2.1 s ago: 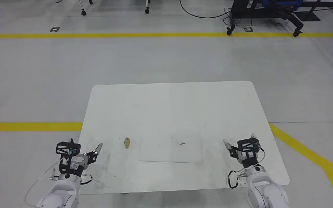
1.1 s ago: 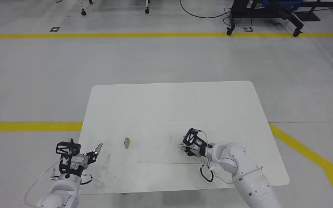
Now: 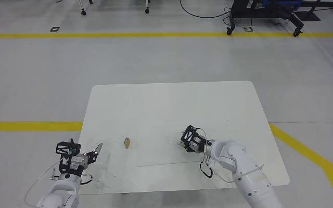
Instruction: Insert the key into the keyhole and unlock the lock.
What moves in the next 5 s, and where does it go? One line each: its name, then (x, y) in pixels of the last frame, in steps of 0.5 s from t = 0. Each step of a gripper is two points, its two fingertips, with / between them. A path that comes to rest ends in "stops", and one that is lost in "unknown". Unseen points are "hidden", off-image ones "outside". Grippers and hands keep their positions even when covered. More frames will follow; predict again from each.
small metal key: (180, 143) hidden hidden hidden hidden (190, 139) (189, 141) (191, 138) (192, 136) (193, 134) (191, 133)
white sheet of paper: (168, 145) (168, 145) (173, 141) (182, 137) (181, 138) (179, 139) (177, 141) stops
robot's left gripper: (70, 140)/(103, 145) (70, 140)/(103, 145) (70, 140)/(103, 145) (70, 140)/(103, 145) (70, 140)/(103, 145) (105, 117)/(136, 138) (153, 114)/(170, 141) (164, 120)/(177, 147) (155, 114)/(176, 138) (153, 115)/(177, 137) (166, 117)/(177, 134)
robot's right gripper: (176, 145)/(183, 132) (177, 146)/(179, 141) (182, 141)/(182, 141) (191, 138)/(191, 138) (190, 139)/(190, 139) (187, 141)/(188, 141) (188, 142)/(188, 141) (188, 142)/(188, 142) (191, 134)/(191, 134) (192, 133)/(192, 133) (188, 131)/(188, 131)

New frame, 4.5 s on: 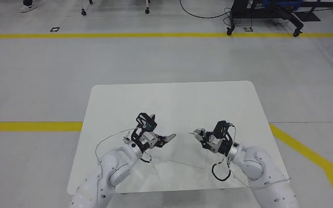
small metal key: (193, 134) (191, 133) (189, 132) (187, 132) (186, 132) (186, 134) (187, 136) (190, 134) (196, 128) (199, 125) (199, 125)
robot's left gripper: (153, 115)/(177, 137) (166, 117)/(177, 134) (179, 122)/(186, 137) (183, 126)/(187, 134) (186, 130)/(186, 130) (184, 132)/(184, 132) (186, 135)/(186, 135) (183, 130)/(186, 135) (151, 123)/(166, 150) (112, 143)/(140, 156) (108, 149)/(136, 157)
robot's right gripper: (192, 133)/(192, 133) (188, 131)/(188, 131) (188, 129)/(188, 129) (186, 130)/(186, 130) (186, 130)/(186, 130) (190, 139)/(191, 133) (186, 139)/(186, 139) (187, 139)/(187, 139) (198, 128)/(199, 127) stops

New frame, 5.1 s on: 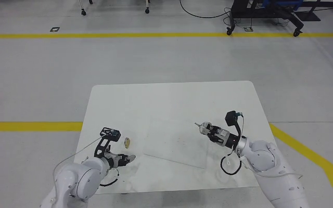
small metal key: (199, 125) (199, 125) (199, 125) (199, 125) (199, 125) (199, 125) (199, 125) (199, 125) (198, 120) (197, 108) (193, 101)
brass padlock: (127, 142) (127, 142) (127, 142) (127, 142) (127, 142) (127, 143) (134, 142) (152, 138) (162, 133) (166, 122) (172, 116)
robot's left gripper: (108, 149)/(136, 157) (95, 155)/(124, 160) (110, 147)/(126, 149) (118, 144)/(130, 146) (121, 138)/(129, 140) (125, 140)/(126, 141) (126, 137)/(127, 137) (156, 135)/(156, 135) (159, 133)/(159, 133) (169, 119)/(169, 118) (167, 114)/(167, 114)
robot's right gripper: (198, 127)/(199, 127) (198, 127)/(199, 127) (198, 127)/(199, 127) (198, 127)/(199, 127) (198, 127)/(199, 127) (198, 127)/(199, 127) (198, 127)/(199, 127) (198, 127)/(199, 127) (196, 124)/(196, 124) (196, 100)/(196, 100) (193, 104)/(193, 104)

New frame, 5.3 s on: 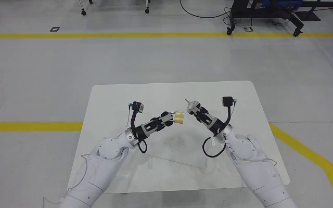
small metal key: (188, 101) (182, 103) (179, 106) (171, 111) (178, 110) (181, 111) (183, 113) (182, 121) (183, 124) (187, 120) (180, 123)
brass padlock: (177, 118) (177, 119) (177, 120) (170, 122) (166, 122) (167, 120) (167, 117) (162, 116) (167, 120) (169, 119) (170, 121)
robot's left gripper: (172, 115)/(172, 115) (173, 116)/(173, 116) (173, 116)/(173, 116) (174, 117)/(174, 117) (172, 117)/(172, 117) (174, 113)/(174, 112) (174, 113)/(174, 113) (167, 109)/(167, 108) (176, 119)/(176, 119) stops
robot's right gripper: (188, 104)/(188, 104) (183, 106)/(183, 106) (180, 108)/(180, 108) (172, 114)/(172, 114) (178, 113)/(178, 113) (185, 118)/(185, 118) (186, 117)/(186, 117) (180, 134)/(180, 133) (188, 118)/(188, 118) (190, 121)/(190, 121) (183, 124)/(183, 124)

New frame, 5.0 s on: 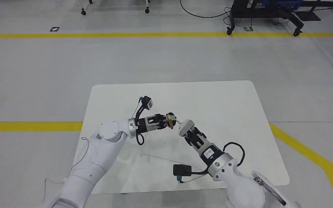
small metal key: (180, 123) (173, 127) (176, 125) (187, 120) (211, 118) (211, 118) (211, 119) (210, 121) stops
brass padlock: (170, 121) (169, 117) (170, 115) (176, 112) (195, 111) (198, 116) (200, 115) (202, 115) (203, 114) stops
robot's left gripper: (176, 117)/(176, 117) (176, 113)/(176, 113) (176, 111)/(176, 111) (182, 108)/(182, 108) (197, 108)/(197, 108) (198, 112)/(199, 112) (204, 112)/(204, 112) (201, 110)/(201, 110) (204, 111)/(204, 111) stops
robot's right gripper: (183, 124)/(183, 124) (175, 126)/(175, 126) (179, 124)/(179, 124) (191, 120)/(191, 120) (214, 118)/(214, 118) (214, 118)/(214, 118) (210, 121)/(210, 121) (217, 119)/(216, 119) (214, 123)/(214, 123) stops

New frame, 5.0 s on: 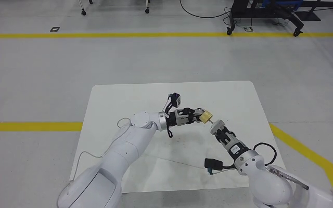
small metal key: (212, 123) (212, 123) (212, 124) (217, 123) (222, 122) (222, 121) (220, 120) stops
brass padlock: (204, 115) (205, 116) (206, 118) (206, 115) (205, 113) (207, 112) (210, 113) (210, 114) (211, 115) stops
robot's left gripper: (205, 112)/(205, 112) (206, 113)/(206, 112) (208, 114)/(208, 114) (207, 114)/(207, 113) (205, 110)/(205, 110) (209, 107)/(209, 107) (210, 109)/(210, 109) (212, 111)/(212, 110) stops
robot's right gripper: (215, 124)/(215, 123) (215, 123)/(215, 123) (216, 124)/(216, 124) (216, 125)/(216, 125) (221, 121)/(221, 121) (226, 123)/(225, 123) (223, 119)/(223, 119) (222, 119)/(222, 119) (221, 119)/(221, 119) (220, 121)/(219, 120) (223, 124)/(219, 117)

